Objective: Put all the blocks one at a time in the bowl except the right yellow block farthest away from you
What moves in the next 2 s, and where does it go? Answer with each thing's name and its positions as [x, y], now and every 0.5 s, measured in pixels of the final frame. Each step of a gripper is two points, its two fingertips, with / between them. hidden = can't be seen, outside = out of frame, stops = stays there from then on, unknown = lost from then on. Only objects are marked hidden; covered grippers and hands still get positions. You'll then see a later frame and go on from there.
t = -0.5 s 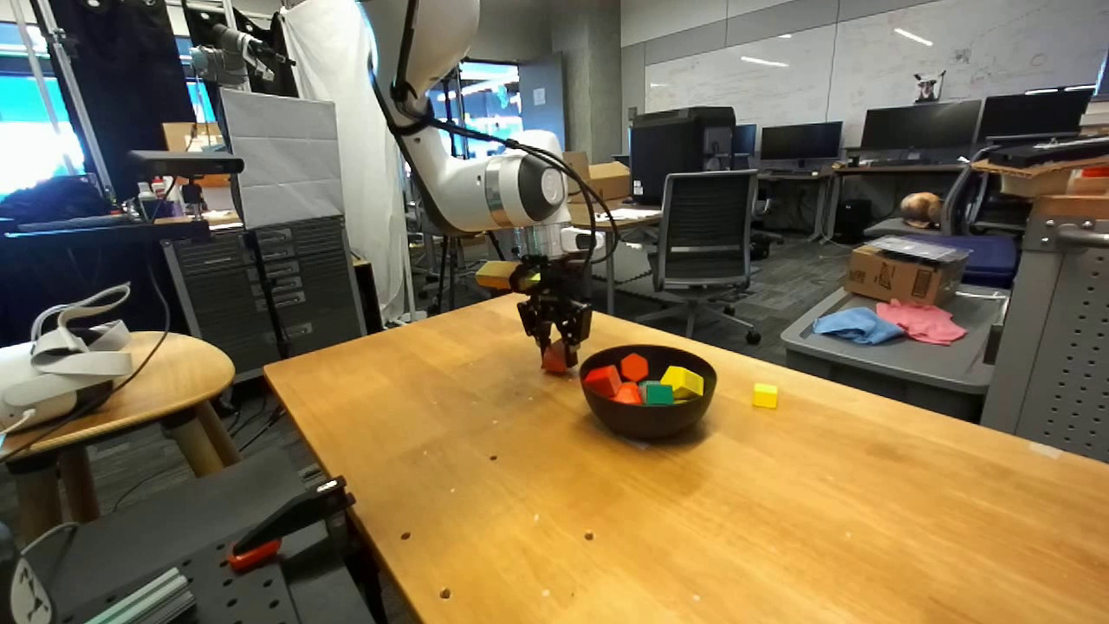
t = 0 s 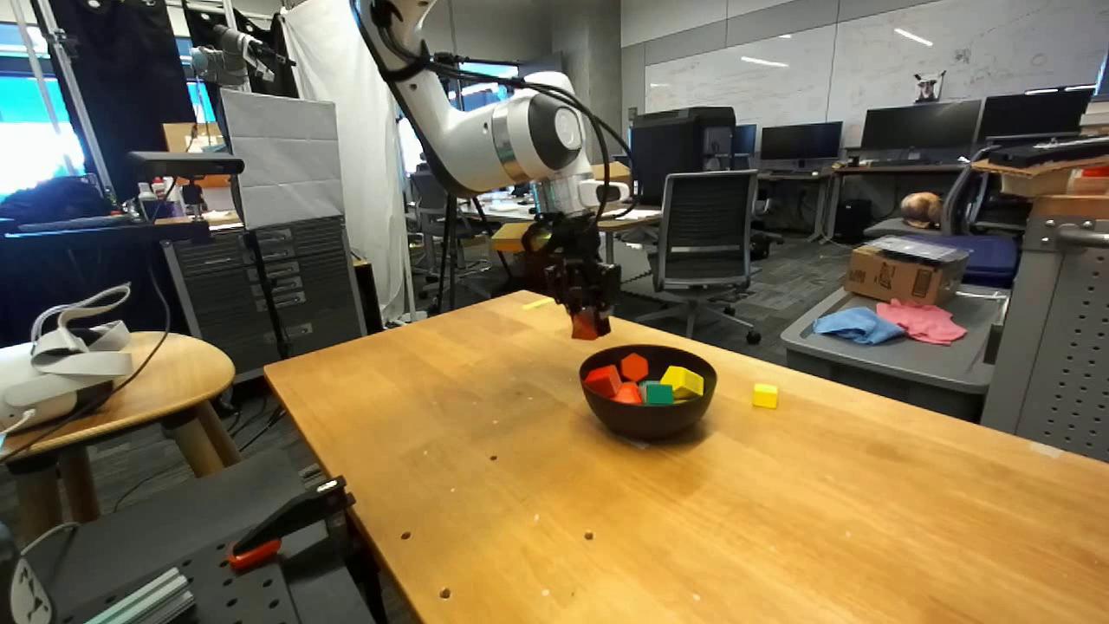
red block: [587, 324] [624, 347] [637, 364] stops
gripper: [605, 333]/[582, 330] [659, 353]/[636, 343] [658, 379]/[622, 359] [618, 372]/[568, 349] [530, 375]/[475, 346]

